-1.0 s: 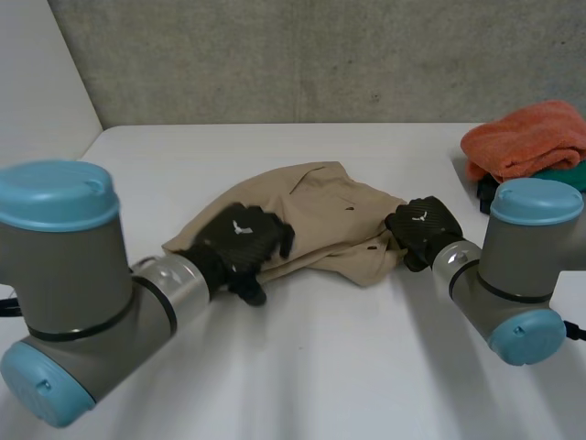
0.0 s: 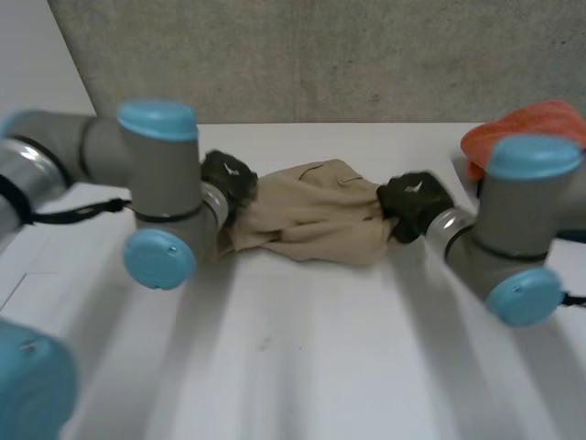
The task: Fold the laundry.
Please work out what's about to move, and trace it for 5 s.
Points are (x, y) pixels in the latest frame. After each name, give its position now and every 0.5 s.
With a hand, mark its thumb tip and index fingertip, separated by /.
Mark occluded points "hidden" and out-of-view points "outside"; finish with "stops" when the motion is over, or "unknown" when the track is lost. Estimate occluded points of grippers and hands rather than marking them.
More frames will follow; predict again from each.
khaki shorts: (298, 216) (298, 250) (295, 265) (289, 253) (291, 244) (328, 248) (343, 249) (326, 245) (298, 238) (293, 240) (293, 238)
left robot hand: (229, 223)/(254, 194) (213, 217)/(240, 161) (209, 214)/(236, 146) (224, 216)/(246, 159) (232, 199)/(247, 150) (213, 102)/(212, 49) (241, 147)/(258, 76) (252, 179)/(279, 103) (231, 137)/(247, 75) (189, 197)/(208, 135) (233, 359)/(262, 311)
right robot hand: (397, 236)/(384, 209) (429, 223)/(409, 171) (445, 211)/(425, 153) (440, 200)/(427, 165) (435, 180)/(431, 156) (436, 124)/(440, 61) (449, 179)/(437, 105) (453, 260)/(425, 187) (445, 308)/(410, 232) (441, 295)/(405, 246) (422, 282)/(390, 250)

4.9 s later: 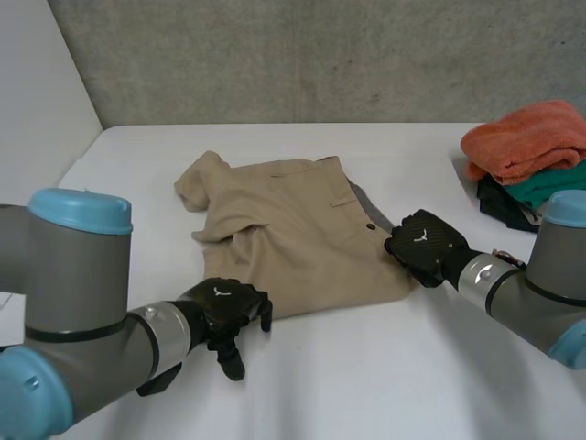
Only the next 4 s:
khaki shorts: (293, 240) (291, 227) (288, 225) (281, 233) (286, 250) (299, 269) (323, 247) (316, 70) (328, 212)
left robot hand: (236, 375)/(266, 328) (222, 293)/(246, 242) (213, 252)/(238, 211) (200, 262)/(221, 234) (197, 297)/(216, 276) (201, 326)/(224, 306) (197, 321)/(223, 299) outside (211, 268)/(223, 251)
right robot hand: (423, 280)/(390, 249) (416, 287)/(388, 251) (403, 292)/(377, 252) (425, 289)/(403, 258) (447, 294)/(425, 269) (453, 306)/(427, 280) (456, 331)/(426, 301) outside (435, 266)/(419, 237)

